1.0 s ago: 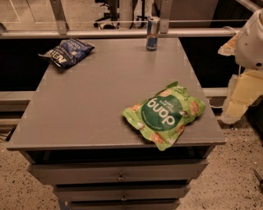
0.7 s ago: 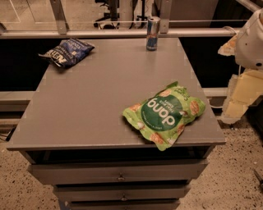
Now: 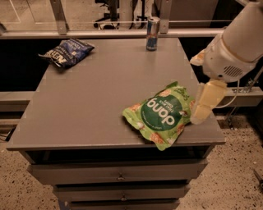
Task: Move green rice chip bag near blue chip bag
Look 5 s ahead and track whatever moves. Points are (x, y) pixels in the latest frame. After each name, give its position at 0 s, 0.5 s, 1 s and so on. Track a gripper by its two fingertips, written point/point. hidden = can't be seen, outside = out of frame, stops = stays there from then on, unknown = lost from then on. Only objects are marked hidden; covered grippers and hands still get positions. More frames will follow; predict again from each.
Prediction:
green rice chip bag: (164, 114) (163, 113) (162, 112) (162, 110) (161, 108) (160, 106) (160, 105) (160, 105) (160, 105) (161, 103) (161, 100)
robot gripper: (196, 121)/(191, 62) (183, 119)/(181, 70) (170, 117)/(170, 79) (161, 115)/(162, 85) (159, 112)/(160, 87) (157, 109)/(158, 89) (156, 108)/(157, 90) (156, 108)/(157, 90) (155, 108)/(157, 90) (156, 108)/(159, 78) (157, 108)/(161, 65)

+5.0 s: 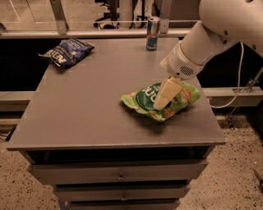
green rice chip bag: (161, 100) (161, 99) (162, 97) (159, 92) (153, 81) (149, 80) (138, 74) (123, 57) (110, 51) (103, 55) (97, 58)
robot gripper: (157, 108)/(161, 65) (160, 111)/(161, 69) (159, 107)/(159, 80) (158, 93)/(157, 77) (154, 78)/(153, 66) (149, 77)/(148, 65) (138, 71)/(138, 61) (123, 54)/(123, 45) (110, 48)/(110, 39) (101, 51)/(102, 43) (96, 55)/(97, 46)

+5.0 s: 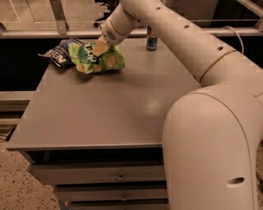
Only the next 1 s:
robot gripper: (96, 55)/(97, 46) (95, 57)/(99, 45) (94, 59)/(101, 43)

